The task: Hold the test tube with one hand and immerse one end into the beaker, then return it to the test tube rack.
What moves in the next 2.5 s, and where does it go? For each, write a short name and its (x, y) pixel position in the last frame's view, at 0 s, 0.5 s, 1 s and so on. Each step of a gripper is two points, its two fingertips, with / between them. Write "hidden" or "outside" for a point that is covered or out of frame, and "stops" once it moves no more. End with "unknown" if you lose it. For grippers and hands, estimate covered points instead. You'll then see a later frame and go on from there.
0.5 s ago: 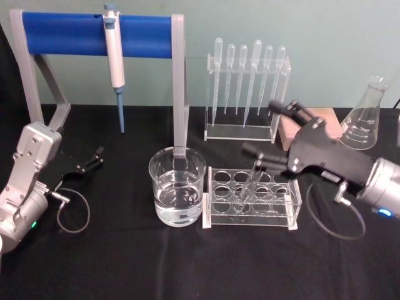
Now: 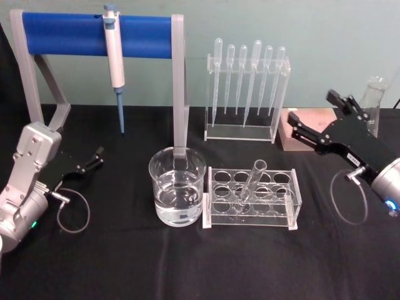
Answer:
robot's right gripper: (291, 120)/(328, 99) (306, 134)/(347, 121) (303, 137)/(344, 124) stops

